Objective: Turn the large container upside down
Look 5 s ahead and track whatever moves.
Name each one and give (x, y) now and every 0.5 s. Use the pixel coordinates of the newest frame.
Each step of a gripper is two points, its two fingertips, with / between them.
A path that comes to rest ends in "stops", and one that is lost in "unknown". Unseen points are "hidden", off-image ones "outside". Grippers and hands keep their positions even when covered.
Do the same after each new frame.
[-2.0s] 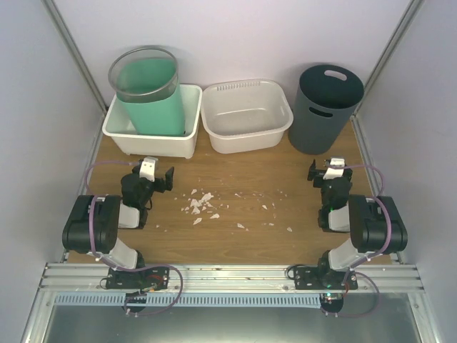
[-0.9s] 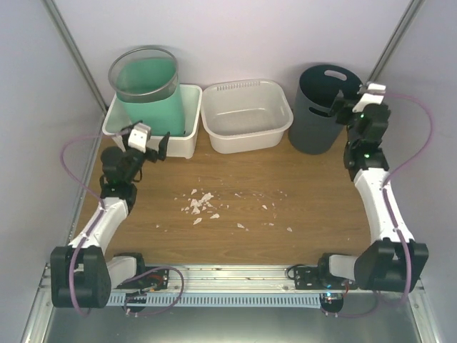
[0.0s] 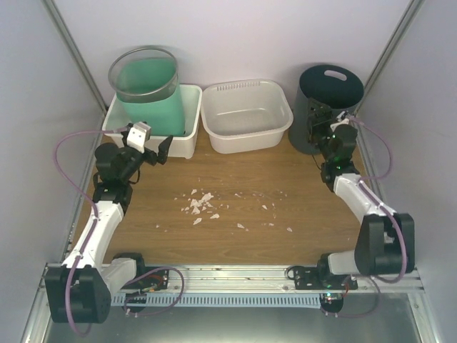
dark gray cylindrical bin: (326, 109) (326, 109) (326, 109) (326, 109) (327, 105) (337, 95) (358, 67) (329, 103) (274, 136) (274, 159) (271, 171)
robot's left gripper: (146, 123)/(171, 136) (146, 121)/(172, 135) (146, 121)/(172, 135) (146, 121)/(172, 134) (147, 125)/(172, 137) (149, 127)/(173, 139) (153, 128)/(177, 141) (154, 121)/(178, 135) (152, 113)/(178, 128) (153, 113)/(178, 127) (154, 118)/(179, 131)
robot's right gripper: (310, 99)/(309, 117) (319, 89)/(313, 108) (324, 93)/(316, 113) (323, 81)/(316, 101) (322, 86)/(320, 91) (327, 79)/(328, 83) (311, 71)/(316, 72) (267, 134)/(273, 132) (246, 186)/(250, 182) (250, 208)/(254, 205) (248, 216)/(250, 212)

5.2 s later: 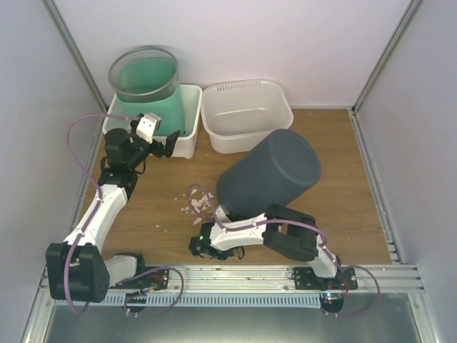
dark gray cylindrical bin: (268, 174) (255, 176) (234, 178) (233, 171) (263, 153) (305, 141) (327, 127) (340, 111) (343, 110) stops
robot's left gripper: (154, 119)/(179, 132) (155, 119)/(180, 133) (168, 121)/(190, 136) (152, 108)/(178, 121) (119, 104)/(150, 111) (150, 110)/(175, 121) (193, 100)/(213, 120) (240, 106)/(253, 130) (256, 122)/(262, 145) (252, 123)/(254, 143) (252, 130)/(253, 138)
robot's right gripper: (246, 220)/(249, 217) (239, 233)/(250, 218) (224, 249)/(235, 231) (179, 240)/(198, 222) (219, 199)/(238, 185) (267, 173)/(293, 170) (297, 149)/(323, 146) (318, 134)/(345, 132) (326, 131)/(354, 129) (332, 117)/(364, 117) (328, 121)/(359, 121)

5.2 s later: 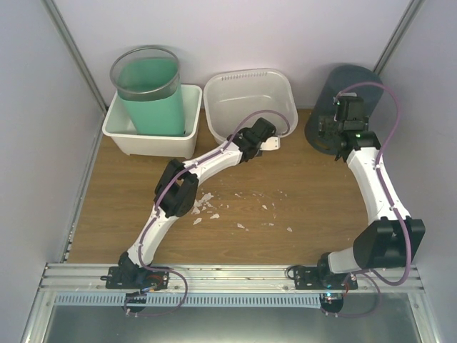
white slotted basin: (250, 108) (249, 119) (264, 154) (279, 160) (279, 154) (280, 166) (280, 171) (275, 176) (277, 180) (277, 177) (270, 172)
robot's left gripper: (253, 137)/(254, 140) (254, 145)/(254, 148) (262, 163)/(263, 167) (269, 158)/(270, 159) (260, 142)/(260, 141) (258, 152)/(258, 150) (254, 161)/(253, 156) (248, 174)/(247, 164) (241, 183)/(244, 173) (239, 172)/(247, 165) (234, 151)/(243, 145)
robot's right gripper: (328, 122)/(358, 122) (331, 120)/(362, 120) (353, 102)/(390, 108) (368, 102)/(405, 113) (361, 110)/(395, 121) (352, 115)/(384, 124) (340, 123)/(371, 130) (325, 139)/(353, 144) (310, 157)/(336, 160) (299, 173)/(323, 178) (278, 181)/(295, 188)

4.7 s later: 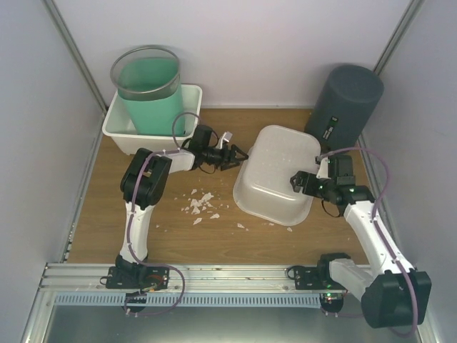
white slotted basin: (277, 175) (265, 170) (265, 170) (267, 170) (269, 168) (272, 164) (276, 161) (273, 152) (269, 137) (266, 127) (265, 122)
robot's left gripper: (239, 164)/(248, 158) (234, 137)/(245, 135) (232, 144)/(243, 160) (235, 181)/(241, 202) (231, 180)/(237, 200) (217, 150)/(227, 168) (224, 128)/(236, 146) (171, 83)/(194, 105) (129, 71)/(149, 96) (122, 71)/(138, 99) (125, 105)/(139, 135)
robot's right gripper: (291, 180)/(313, 185) (269, 183)/(285, 190) (271, 187)/(288, 194) (277, 144)/(302, 147) (286, 137)/(310, 138) (289, 152)/(312, 153) (278, 176)/(303, 176) (268, 194)/(292, 193) (257, 172)/(281, 170) (265, 156)/(288, 158) (267, 145)/(290, 147)

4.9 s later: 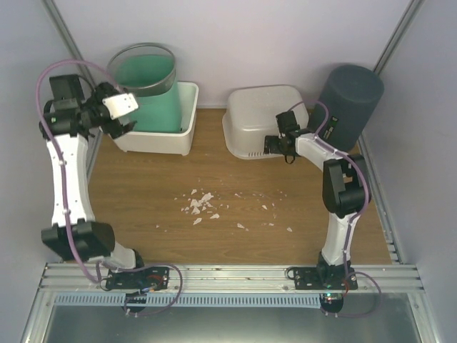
white rectangular tub: (150, 118) (150, 118) (150, 118) (150, 118) (150, 118) (149, 120) (146, 147) (144, 162) stops
green plastic bin: (147, 95) (147, 95) (147, 95) (147, 95) (147, 95) (146, 97) (143, 126) (144, 142) stops
silver wire mesh wastebasket: (144, 85) (144, 85) (144, 85) (144, 85) (144, 85) (143, 88) (139, 116) (141, 132) stops
robot's left gripper: (121, 92)/(137, 122) (139, 143)/(145, 170) (140, 134)/(145, 159) (142, 131)/(146, 155) (144, 134)/(145, 154) (149, 141)/(148, 162) (147, 174)/(144, 196) (142, 185)/(136, 213) (147, 152)/(144, 185) (151, 121)/(155, 154) (154, 127)/(158, 150)
robot's right gripper: (268, 147)/(291, 149) (260, 145)/(282, 147) (245, 153)/(268, 153) (246, 159)/(270, 158) (247, 162)/(270, 161) (248, 163)/(271, 162) (250, 167)/(274, 165) (249, 172)/(273, 169) (250, 173)/(274, 170) (219, 142)/(243, 137) (187, 143)/(210, 136)

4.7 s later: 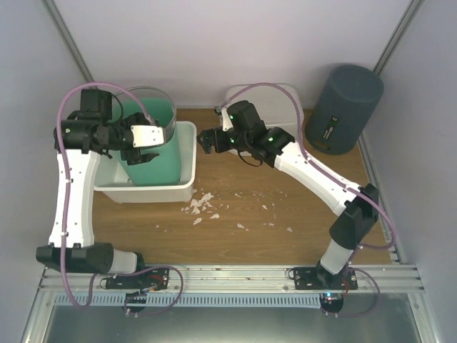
silver wire mesh wastebasket: (141, 132) (141, 132) (142, 132) (142, 129) (138, 119) (130, 101) (112, 78) (113, 59) (148, 51) (214, 70) (259, 128)
robot's left gripper: (153, 127)/(157, 154) (153, 131)/(156, 146) (154, 139)/(154, 142) (153, 140)/(153, 142) (149, 134)/(150, 136) (137, 121)/(138, 123) (129, 116)/(130, 119) (128, 106)/(129, 109) (147, 93)/(148, 96) (179, 86)/(180, 89) (222, 116)/(221, 118)
robot's right gripper: (199, 137)/(223, 131) (181, 144)/(204, 137) (173, 139)/(195, 133) (167, 139)/(188, 134) (166, 139)/(188, 133) (166, 138)/(188, 133) (167, 137)/(189, 132) (177, 131)/(202, 126) (236, 97)/(269, 97) (298, 105)/(332, 115) (314, 115)/(344, 129)

